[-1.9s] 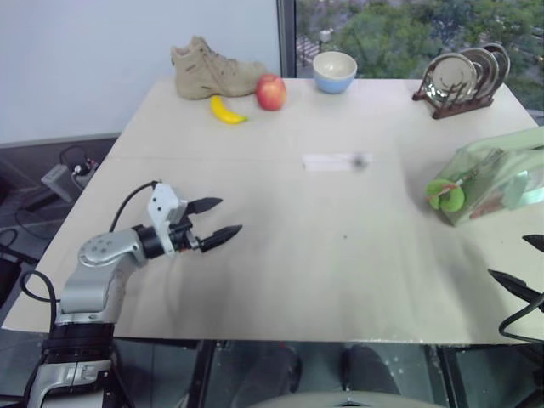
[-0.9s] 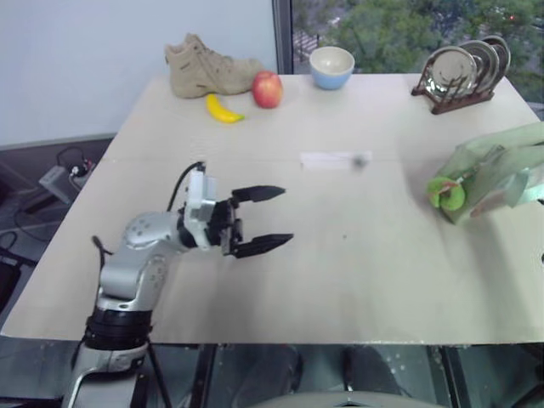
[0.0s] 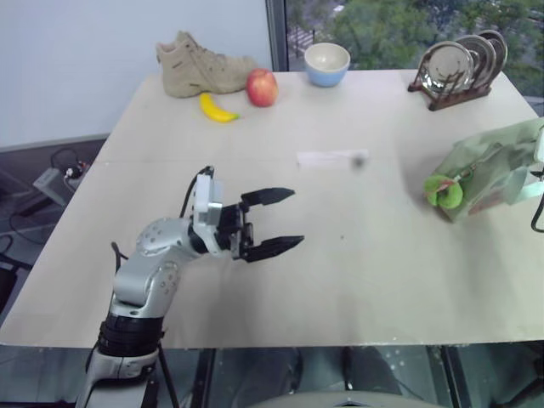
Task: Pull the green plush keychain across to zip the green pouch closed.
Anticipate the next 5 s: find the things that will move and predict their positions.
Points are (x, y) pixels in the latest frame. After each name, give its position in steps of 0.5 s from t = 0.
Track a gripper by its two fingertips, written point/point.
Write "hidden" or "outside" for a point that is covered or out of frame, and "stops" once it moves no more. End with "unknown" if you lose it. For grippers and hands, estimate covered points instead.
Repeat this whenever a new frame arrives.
green zippered pouch: (503, 169) (443, 145) (379, 144) (348, 150) (343, 150) (338, 151) (338, 150) (335, 152) stops
green plush keychain: (443, 191) (380, 149) (317, 151) (285, 164) (280, 166) (276, 168) (272, 159) stops
left gripper: (296, 192)/(304, 237) (285, 191)/(298, 230) (265, 189)/(284, 220) (252, 188)/(275, 216) (249, 186)/(272, 214) (247, 184)/(270, 212) (236, 183)/(260, 198) (238, 172)/(265, 181) (248, 159)/(275, 172) (255, 166)/(271, 176) (264, 164)/(272, 173)
right gripper: (525, 163)/(524, 170) (457, 138)/(454, 145) (377, 136)/(374, 143) (337, 138)/(334, 148) (339, 131)/(335, 148) (340, 124)/(336, 148) (341, 131)/(336, 147) (338, 142)/(333, 152) (338, 147)/(332, 157) stops

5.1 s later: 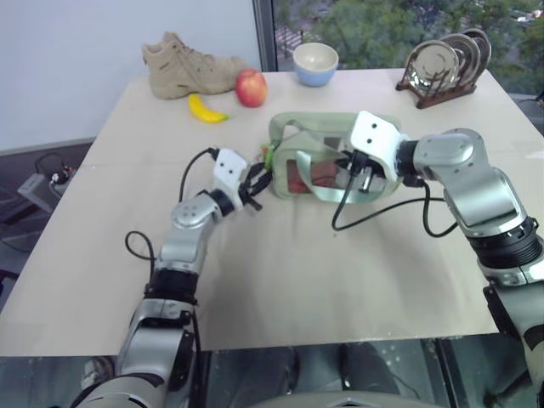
green zippered pouch: (335, 156) (336, 156) (332, 155) (329, 153) (331, 152) (332, 153) (334, 151) (333, 152) (332, 151) (327, 148) (320, 147)
green plush keychain: (269, 157) (266, 111) (301, 114) (295, 110) (300, 109) (301, 110) (303, 105) (302, 108) (304, 101) (326, 71) (391, 115)
left gripper: (265, 163)/(273, 173) (260, 123)/(263, 130) (280, 97)/(291, 124) (264, 174)/(274, 189) (260, 151)/(272, 164) (265, 153)/(278, 166) (270, 150)/(278, 155) (271, 152)/(277, 156) (270, 154)/(276, 157) (264, 153)/(270, 156) (256, 151)/(262, 154)
right gripper: (340, 151)/(333, 161) (340, 150)/(333, 161) (335, 147)/(327, 156) (332, 145)/(325, 156) (332, 146)/(325, 157) (332, 147)/(325, 157) (330, 127)/(321, 154) (314, 72)/(295, 96) (308, 88)/(300, 100) (329, 62)/(326, 68) (390, 110)/(386, 116)

